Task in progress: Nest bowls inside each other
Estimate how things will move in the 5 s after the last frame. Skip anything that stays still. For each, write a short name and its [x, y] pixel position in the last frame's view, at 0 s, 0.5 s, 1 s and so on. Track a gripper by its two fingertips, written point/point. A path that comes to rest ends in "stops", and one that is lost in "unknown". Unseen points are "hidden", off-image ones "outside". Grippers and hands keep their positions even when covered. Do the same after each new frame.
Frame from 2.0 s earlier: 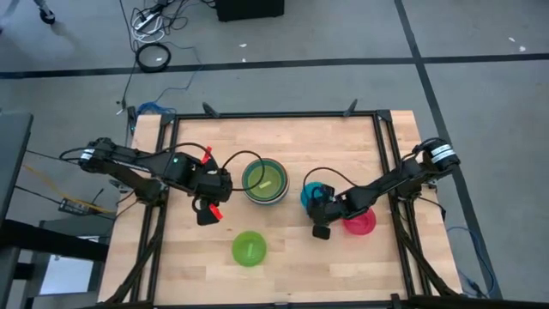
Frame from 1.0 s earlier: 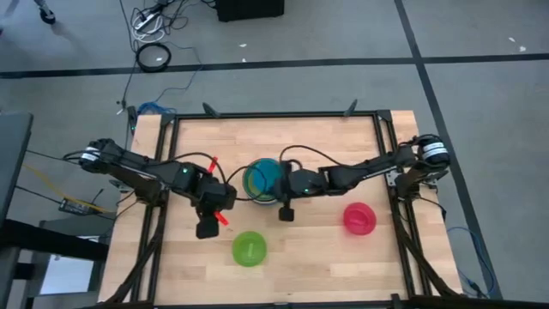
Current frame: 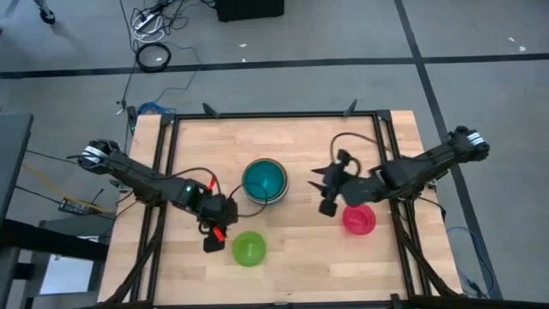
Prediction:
green bowl: [250, 249] [250, 251] [251, 253] [254, 251] [264, 225] [262, 176] [264, 178] stops
robot's left gripper: [227, 229]/[227, 236] [244, 229]/[245, 235] [250, 231]/[254, 235] [246, 240]/[249, 243] [255, 197]/[255, 197] [255, 165]/[255, 165] [253, 169]/[258, 174] [254, 170]/[258, 177] [247, 173]/[251, 180] [241, 168]/[244, 176] [228, 162]/[232, 170]
robot's right gripper: [309, 182]/[312, 172] [317, 184]/[320, 175] [319, 191]/[320, 181] [321, 197]/[322, 188] [320, 187]/[322, 178] [319, 185]/[322, 176] [322, 187]/[325, 178] [338, 187]/[341, 179] [340, 195]/[344, 188] [338, 225]/[343, 219] [343, 226]/[348, 220]

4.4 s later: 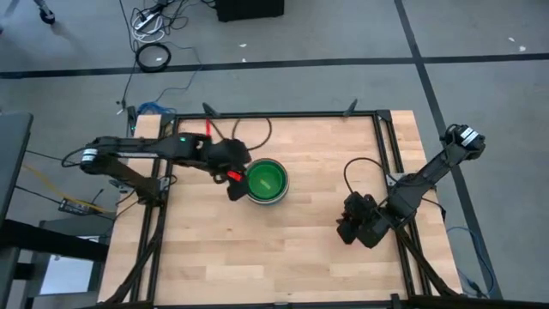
pink bowl: hidden [359, 219] [359, 218] [356, 202] [323, 178] [280, 158] [273, 167] [267, 176] stops
robot's left gripper: [246, 170]/[249, 178] [228, 162]/[232, 170] [228, 162]/[232, 170] [218, 160]/[223, 168] [204, 156]/[209, 164] [207, 165]/[212, 172] [210, 167]/[216, 174] [211, 166]/[216, 173] [211, 165]/[216, 172] [219, 165]/[223, 172] [238, 154]/[242, 164]
robot's right gripper: [337, 222]/[342, 217] [341, 227]/[346, 222] [345, 230]/[350, 224] [350, 221]/[350, 221] [310, 181]/[310, 181] [273, 177]/[273, 177] [268, 191]/[268, 191] [269, 197]/[269, 191] [273, 189]/[275, 182] [277, 188]/[278, 179] [280, 207]/[276, 198]

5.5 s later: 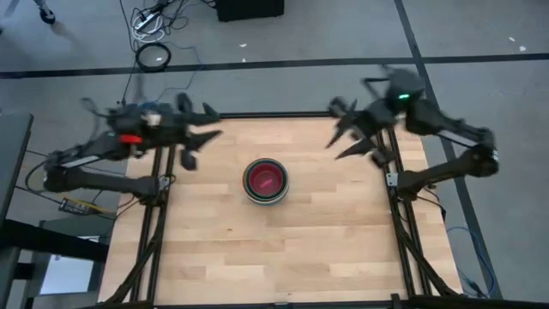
robot's left gripper: [221, 120]/[222, 131] [184, 131]/[185, 141] [213, 163]/[211, 172] [184, 152]/[182, 162] [196, 154]/[197, 163] [210, 167]/[210, 176] [210, 155]/[213, 163] [212, 160]/[214, 168] [210, 157]/[212, 164] stops
robot's right gripper: [338, 161]/[330, 152] [359, 166]/[353, 157] [335, 188]/[330, 180] [364, 182]/[359, 174] [354, 178]/[350, 170] [345, 182]/[342, 175] [338, 173]/[337, 166] [345, 183]/[341, 176] [357, 177]/[352, 170] [379, 158]/[371, 151] [362, 145]/[354, 138]

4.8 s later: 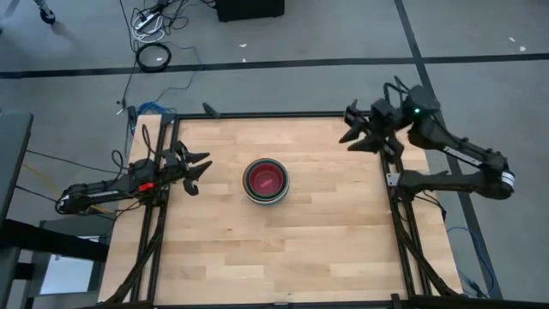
robot's left gripper: [209, 155]/[212, 162] [210, 155]/[212, 162] [209, 155]/[212, 162] [209, 154]/[211, 161] [209, 154]/[212, 161] [209, 154]/[212, 161] [209, 154]/[212, 161] [209, 153]/[211, 160] [206, 150]/[208, 156] [196, 141]/[198, 148] [194, 140]/[195, 147]
robot's right gripper: [350, 150]/[343, 143] [350, 152]/[343, 145] [375, 172]/[367, 165] [392, 172]/[383, 165] [379, 171]/[371, 165] [364, 174]/[355, 171] [370, 195]/[361, 193] [387, 192]/[378, 187] [456, 192]/[447, 184] [476, 207]/[469, 198] [507, 227]/[506, 218]

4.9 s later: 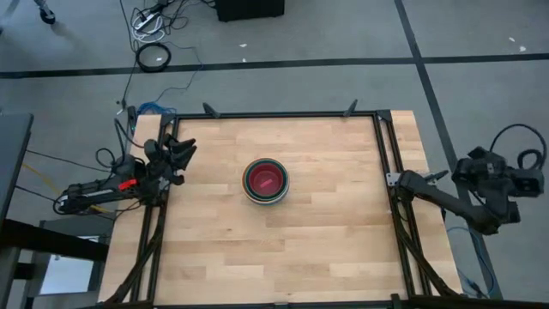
robot's right gripper: [502, 223]/[500, 214] [468, 204]/[465, 194] [429, 177]/[424, 166] [394, 155]/[391, 147] [394, 157]/[391, 148] [381, 127]/[385, 121] [391, 125]/[396, 121] [371, 169]/[367, 163] [411, 202]/[401, 196] [385, 190]/[378, 182] [405, 196]/[397, 190]

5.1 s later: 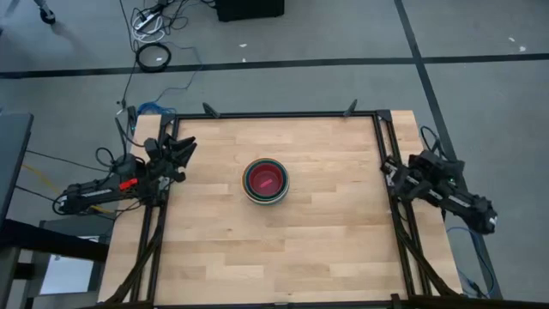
robot's left gripper: [195, 139]/[196, 144] [195, 139]/[196, 144] [195, 139]/[197, 145] [198, 142]/[201, 148] [197, 139]/[201, 145] [203, 147]/[207, 154] [208, 158]/[210, 166] [211, 155]/[213, 162] [209, 151]/[212, 157] stops
robot's right gripper: [407, 197]/[398, 191] [446, 210]/[435, 208] [454, 210]/[443, 211] [425, 209]/[416, 205] [384, 186]/[378, 179] [357, 163]/[355, 156] [352, 150]/[353, 145] [348, 150]/[349, 145] [349, 176]/[346, 171] [354, 199]/[348, 196] [374, 201]/[367, 194]

